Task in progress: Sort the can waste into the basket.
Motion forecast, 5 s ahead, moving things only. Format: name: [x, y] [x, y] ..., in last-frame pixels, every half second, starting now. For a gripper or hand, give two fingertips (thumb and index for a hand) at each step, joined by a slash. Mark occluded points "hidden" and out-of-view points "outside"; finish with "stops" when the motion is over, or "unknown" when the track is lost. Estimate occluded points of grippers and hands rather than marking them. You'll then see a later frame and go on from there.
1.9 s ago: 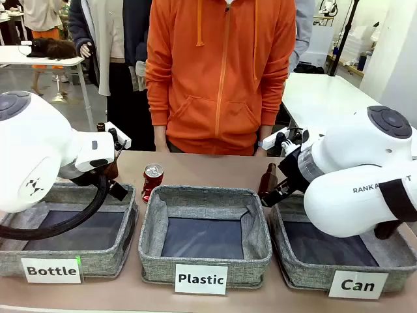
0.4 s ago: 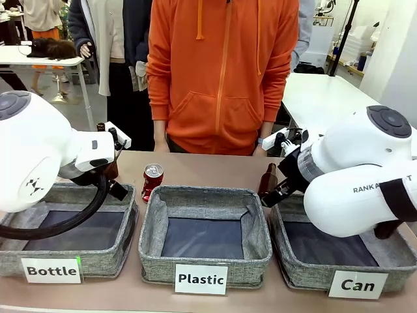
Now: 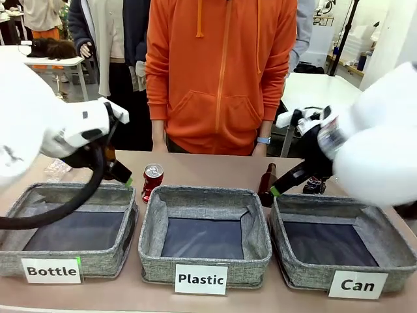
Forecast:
tall brown glass bottle: [106, 154] [106, 154] [106, 154] [106, 154] [112, 152] [147, 135] [147, 143] [113, 174] [92, 203] [77, 227] [77, 227]
hand on the left: [166, 156]/[160, 167] [165, 156]/[159, 166] [160, 155]/[154, 164] [132, 140]/[113, 135] [124, 147]/[103, 146] [156, 131]/[139, 146] [150, 130]/[146, 152] [107, 158]/[122, 180] [102, 186]/[90, 202] [111, 203]/[73, 213] [141, 174]/[123, 185]
hand on the right: [252, 160]/[256, 170] [251, 159]/[255, 170] [251, 160]/[255, 170] [252, 161]/[256, 171] [252, 160]/[256, 170] [250, 159]/[254, 169] [249, 158]/[253, 169] [249, 158]/[253, 169] [249, 157]/[252, 168] [247, 157]/[250, 167] [238, 157]/[242, 167]
robot's left gripper: [128, 183]/[102, 171] [50, 139]/[36, 140] outside outside outside outside [18, 138]/[18, 141] [53, 143]/[50, 144] outside outside outside
robot's right gripper: [297, 178]/[273, 191] [386, 148]/[372, 138] outside outside outside stops

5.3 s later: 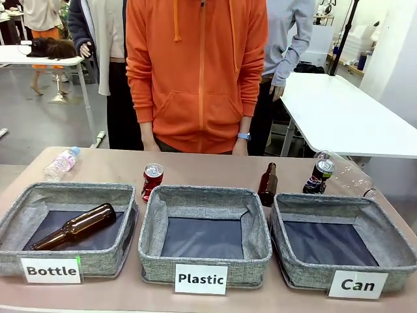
small plastic bottle with blue cap: [62, 164] [62, 164] [62, 164] [62, 164] [62, 164] [100, 150] [147, 142] [192, 146] [201, 212] [204, 238] [200, 239]
hand on the left: [158, 157]/[154, 168] [154, 157]/[149, 168] [158, 156]/[153, 166] [135, 146]/[119, 152] [85, 167]/[48, 164] [109, 148]/[77, 158] [150, 132]/[130, 156] [190, 138]/[177, 170] [190, 183]/[164, 206] [197, 152]/[174, 177] [195, 131]/[187, 141]
hand on the right: [233, 157]/[237, 168] [233, 157]/[237, 168] [233, 157]/[237, 168] [236, 159]/[240, 169] [239, 159]/[243, 170] [240, 160]/[244, 170] [242, 160]/[246, 170] [244, 159]/[248, 170] [246, 157]/[250, 168] [244, 158]/[247, 168] [240, 158]/[244, 168]
robot's left gripper: outside [54, 150]/[59, 144] [92, 169]/[90, 161] [89, 171]/[89, 162] outside outside outside outside [35, 134]/[46, 133] [74, 142]/[82, 142] [79, 145]/[86, 144]

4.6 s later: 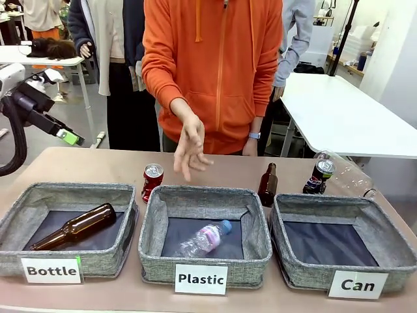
hand on the left: [199, 144]/[177, 170] [194, 127]/[190, 134] [175, 141]/[170, 150] [156, 156]/[150, 166] [152, 157]/[148, 167] [152, 157]/[147, 168] [154, 157]/[149, 168] [159, 157]/[154, 168] [166, 158]/[160, 168] stops
hand on the right: [243, 158]/[247, 168] [239, 158]/[243, 168] [236, 157]/[239, 168] [232, 156]/[236, 167] [233, 158]/[237, 168] [234, 158]/[238, 168] [237, 158]/[241, 168] [262, 152]/[267, 159] [300, 142]/[308, 144] [328, 155]/[342, 157] [340, 167]/[357, 169]
robot's left gripper: [75, 142]/[83, 142] [85, 149]/[91, 147] [108, 172]/[122, 155] [119, 172]/[132, 152] [130, 175]/[142, 156] [138, 178]/[150, 160] [145, 182]/[155, 165] [146, 185]/[156, 168] [149, 194]/[160, 177] [159, 185]/[161, 182] [160, 183]/[161, 181]

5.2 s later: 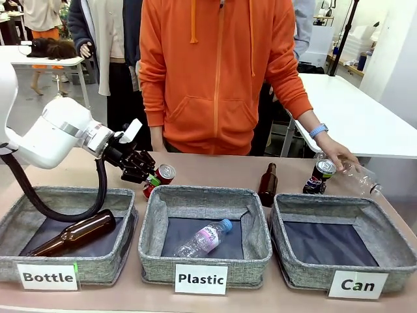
small plastic bottle with blue cap: [203, 241] [203, 241] [203, 241] [203, 241] [203, 241] [205, 245] [211, 246] stops
dented red can: [158, 182] [151, 162] [82, 160] [63, 167] [66, 172] [104, 154] [112, 153] [176, 146] [287, 142] [300, 176] [312, 210]
large clear plastic bottle: [348, 173] [321, 142] [259, 128] [232, 155] [216, 190] [205, 216] [207, 219] stops
hand on the left: [167, 157]/[162, 168] [166, 158]/[161, 168] [166, 158]/[161, 168] [165, 157]/[159, 167] [163, 156]/[157, 166] [161, 155]/[156, 166] [157, 157]/[152, 167] [152, 157]/[147, 168] [148, 157]/[143, 168] [151, 157]/[146, 168] [155, 157]/[150, 168]
hand on the right: [341, 170]/[358, 171] [306, 147]/[328, 150] [241, 134]/[256, 142] [219, 152]/[222, 166] [209, 175]/[201, 193] [208, 183]/[201, 202] [222, 143]/[208, 158] [235, 151]/[235, 162] [234, 158]/[238, 169] stops
robot's left gripper: [159, 184]/[162, 179] [153, 166]/[155, 161] [82, 153]/[87, 147] [53, 175]/[58, 167] [66, 176]/[72, 167] [114, 152]/[119, 144] [108, 156]/[113, 148] [169, 151]/[173, 144] [284, 143]/[286, 136] [335, 192]/[337, 185] [334, 217]/[341, 200]

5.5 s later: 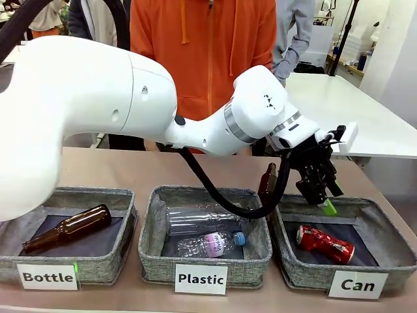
dark brown glass bottle: [268, 186] [268, 186] [268, 186] [268, 186] [268, 186] [261, 176] [227, 140] [207, 120] [192, 124] [149, 154] [85, 211]
hand on the left: [158, 157]/[153, 168] [167, 157]/[162, 168] [167, 157]/[162, 168] [167, 156]/[162, 167] [167, 156]/[162, 167] [167, 156]/[162, 167] [171, 154]/[166, 165] [185, 136]/[182, 151] [191, 112]/[187, 139] [150, 150]/[132, 159] [102, 208]/[53, 215]
hand on the right: [238, 158]/[242, 168] [243, 155]/[247, 165] [248, 140]/[246, 149] [257, 171]/[268, 180] [252, 188]/[266, 197] [250, 178]/[267, 191] [225, 134]/[226, 158] [211, 115]/[203, 138] [202, 114]/[199, 137] [206, 124]/[198, 146] [232, 153]/[238, 159]
robot's left gripper: [334, 213]/[342, 196] [311, 188]/[322, 171] [179, 121]/[187, 113] [9, 148]/[35, 155] outside outside outside outside outside outside outside
robot's right gripper: outside outside outside outside outside outside outside outside outside outside [382, 153]/[384, 169]

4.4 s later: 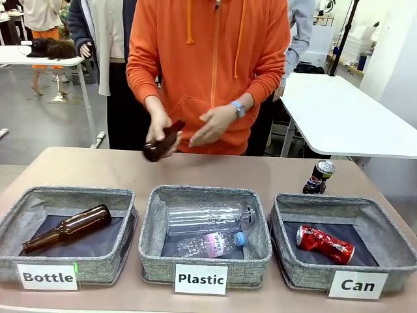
dark brown glass bottle: [162, 142] [98, 200] [95, 235] [99, 241] stops
dented black can: [318, 179] [318, 179] [318, 179] [318, 179] [318, 179] [318, 179] [318, 179] [317, 178] [317, 177] [328, 164] [350, 145]
hand on the left: [160, 138]/[147, 148] [111, 196]/[69, 203] [109, 235]/[74, 234] [138, 179]/[113, 193] [151, 157]/[138, 171] [155, 154]/[149, 165] [150, 158]/[145, 169] [153, 158]/[148, 168] [156, 157]/[151, 168] [164, 157]/[158, 167] [171, 156]/[166, 167]
hand on the right: [201, 118]/[190, 143] [227, 147]/[230, 156] [241, 154]/[246, 163] [238, 157]/[242, 167] [232, 159]/[235, 169] [228, 159]/[232, 169] [229, 158]/[233, 169] [231, 160]/[235, 170] [233, 161]/[237, 171] [240, 161]/[244, 172] [247, 162]/[251, 172]
robot's right gripper: outside [390, 153]/[392, 168] [358, 156]/[363, 174] [341, 165]/[348, 182] [338, 166]/[345, 184] [327, 171]/[334, 189] [316, 174]/[321, 190] [309, 176]/[312, 188] [306, 180]/[306, 182] [308, 178]/[309, 180] [336, 154]/[336, 154]

